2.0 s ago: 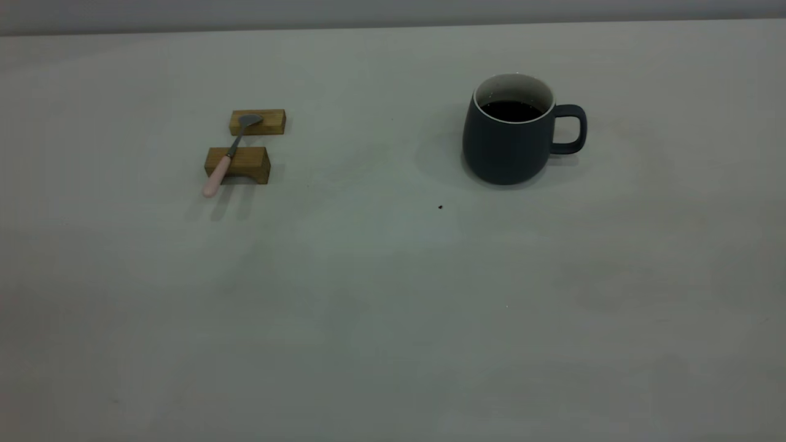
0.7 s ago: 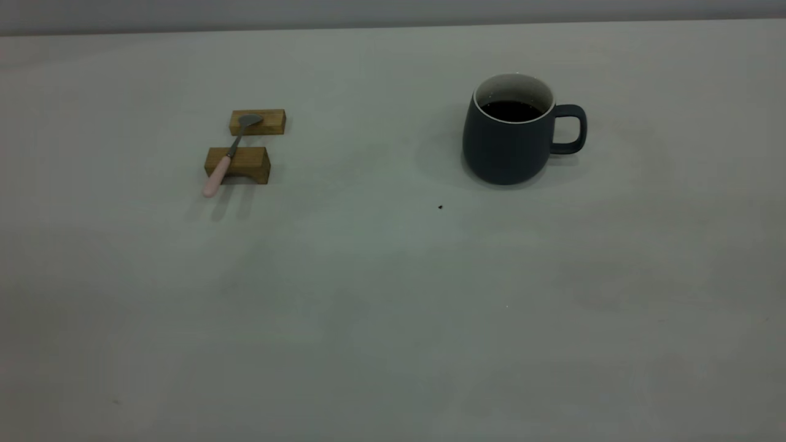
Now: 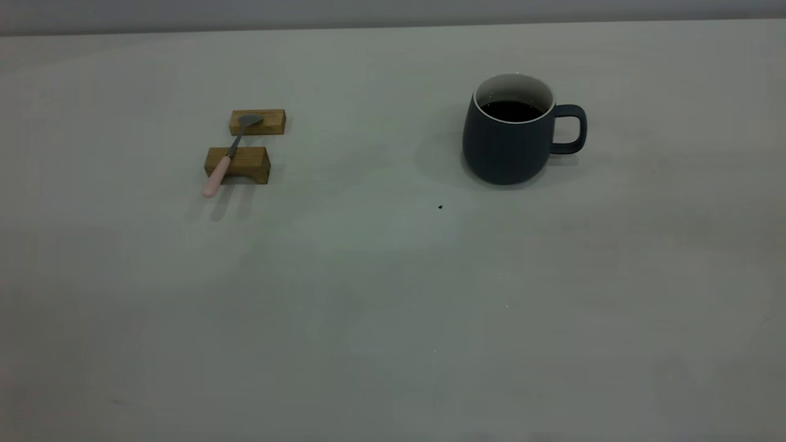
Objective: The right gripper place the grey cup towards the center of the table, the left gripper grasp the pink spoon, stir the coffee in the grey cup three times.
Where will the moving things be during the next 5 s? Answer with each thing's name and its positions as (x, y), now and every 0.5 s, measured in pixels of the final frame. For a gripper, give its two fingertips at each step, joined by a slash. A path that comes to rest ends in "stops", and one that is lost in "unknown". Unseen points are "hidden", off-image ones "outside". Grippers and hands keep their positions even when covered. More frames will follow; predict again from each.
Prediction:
dark grey cup: (518, 129) (518, 129) (518, 129) (518, 129) (516, 128) (484, 125) (423, 132) (384, 137) stops
robot's right gripper: outside outside (647, 85)/(675, 47) (599, 144)/(603, 104) (583, 148)/(587, 111) (518, 152)/(521, 114) (464, 163)/(463, 123) (426, 161)/(428, 124) (471, 47)/(506, 39) outside outside

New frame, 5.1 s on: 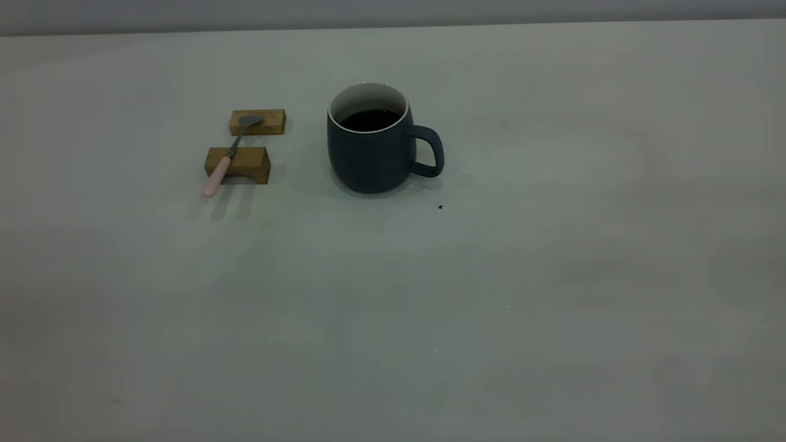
pink-handled spoon: (230, 156) (230, 156) (230, 156) (230, 156) (230, 156) (230, 156) (230, 156) (230, 156) (230, 156) (229, 150) (234, 58)
robot's left gripper: outside outside outside outside outside outside (18, 98)/(85, 92) (167, 157)/(220, 157) (203, 187)/(253, 187) (223, 195)/(237, 195) (235, 91)/(247, 89)

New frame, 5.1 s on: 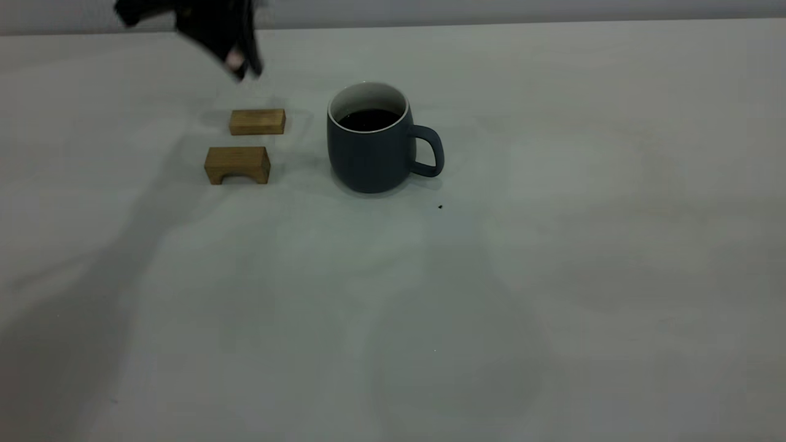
pink-handled spoon: (235, 39) (327, 3) (359, 17) (374, 47) (379, 75) (373, 66) (366, 83) (395, 66) (384, 90) (368, 88) (386, 105)
robot's left gripper: (251, 70)/(263, 66) outside outside (440, 7)/(437, 3) (415, 42)/(413, 38) (444, 25)/(441, 20) (405, 60)/(404, 57) (438, 27)/(436, 22) (420, 63)/(420, 58) (399, 59)/(397, 55) (422, 77)/(421, 73)

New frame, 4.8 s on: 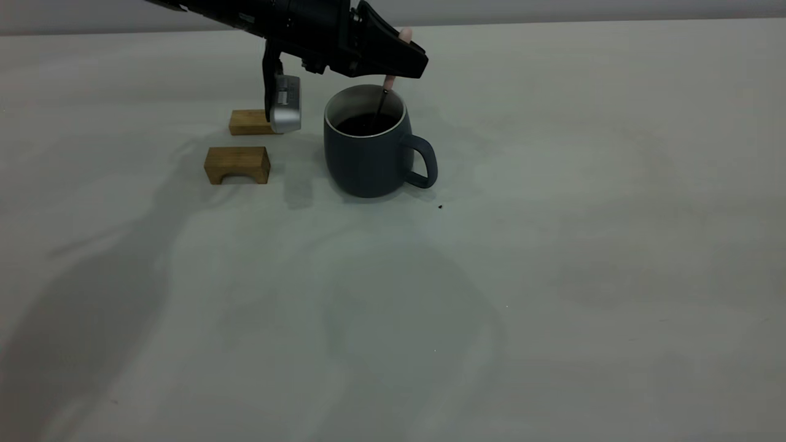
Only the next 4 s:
pink-handled spoon: (386, 93) (386, 120) stops
robot's left gripper: (423, 66)/(421, 61) (406, 115)/(408, 101) (352, 104)/(385, 62) outside outside outside outside outside outside

